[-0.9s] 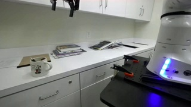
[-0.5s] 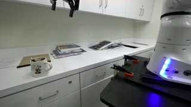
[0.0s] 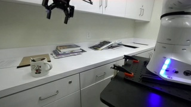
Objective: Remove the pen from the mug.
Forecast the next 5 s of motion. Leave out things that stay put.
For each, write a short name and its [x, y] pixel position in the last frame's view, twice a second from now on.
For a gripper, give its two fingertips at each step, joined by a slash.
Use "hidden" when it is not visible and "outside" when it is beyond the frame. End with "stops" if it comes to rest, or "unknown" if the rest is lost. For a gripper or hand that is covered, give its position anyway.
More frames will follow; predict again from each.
orange and black pen: [38, 64] [38, 64] [38, 64] [38, 64] [38, 64] [38, 64] [37, 64] [37, 64] [37, 65] [36, 64] [35, 60]
gripper: [65, 23]/[49, 19] [55, 45]/[42, 47] [51, 48]/[39, 51] [51, 51]/[39, 55] [44, 53]/[38, 55] [40, 58]/[34, 60] [37, 59]/[33, 61] [38, 57]/[32, 59] [39, 64]/[37, 65] [36, 65]/[35, 65] [30, 56]/[29, 57]

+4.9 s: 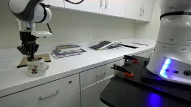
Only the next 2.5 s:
orange and black pen: [35, 62] [35, 54] [50, 49] [70, 54] [82, 53] [82, 57]
gripper: [32, 60]/[30, 60] [30, 48]/[29, 49] [44, 43]/[43, 43] [68, 53]/[68, 53] [80, 53]/[80, 54] [82, 51]/[83, 53]

